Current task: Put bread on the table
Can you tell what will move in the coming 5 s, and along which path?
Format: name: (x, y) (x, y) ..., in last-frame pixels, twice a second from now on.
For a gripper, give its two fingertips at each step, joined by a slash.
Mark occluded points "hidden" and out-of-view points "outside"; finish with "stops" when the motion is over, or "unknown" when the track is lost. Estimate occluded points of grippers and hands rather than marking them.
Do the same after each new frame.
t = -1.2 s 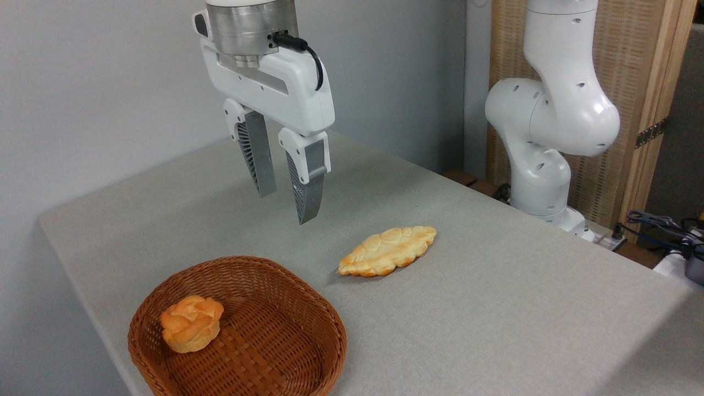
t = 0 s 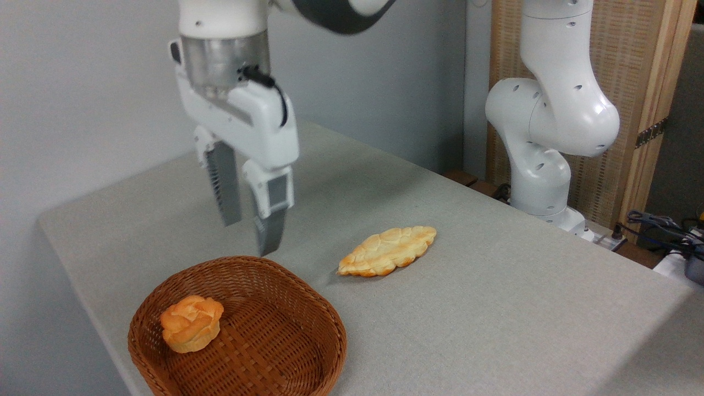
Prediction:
round orange bread roll: (191, 323) (191, 323) (191, 323) (191, 324) (191, 324) (189, 323) (186, 315) (237, 279) (325, 254) (381, 271) (384, 280)
white gripper with gray fingers: (232, 222)/(267, 253) (186, 269)/(211, 305) (180, 288)/(201, 326) (185, 295)/(200, 326) (189, 302)/(200, 326) (191, 306)/(197, 324) (187, 296)/(193, 313) (236, 261)/(244, 277) (324, 236)/(330, 252) (380, 253)/(385, 270) (384, 249)/(387, 275)

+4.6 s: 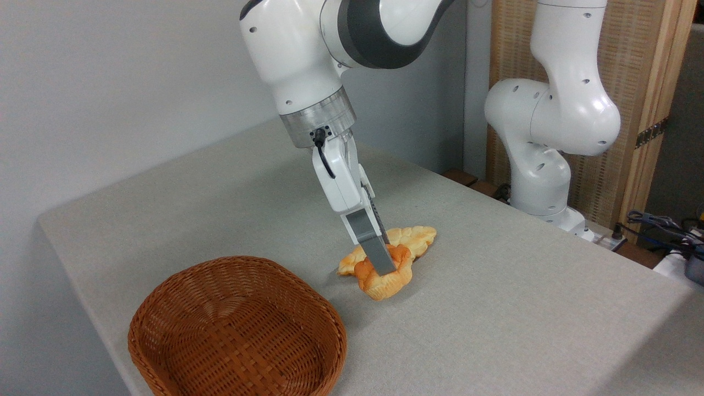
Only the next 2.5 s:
round orange bread roll: (384, 272) (384, 282) (395, 286) (406, 291) stops
white gripper with gray fingers: (383, 255)/(387, 272) (384, 248)/(387, 276) (330, 220)/(349, 247) (276, 192)/(311, 217) (260, 188)/(298, 213) (263, 191)/(303, 216)

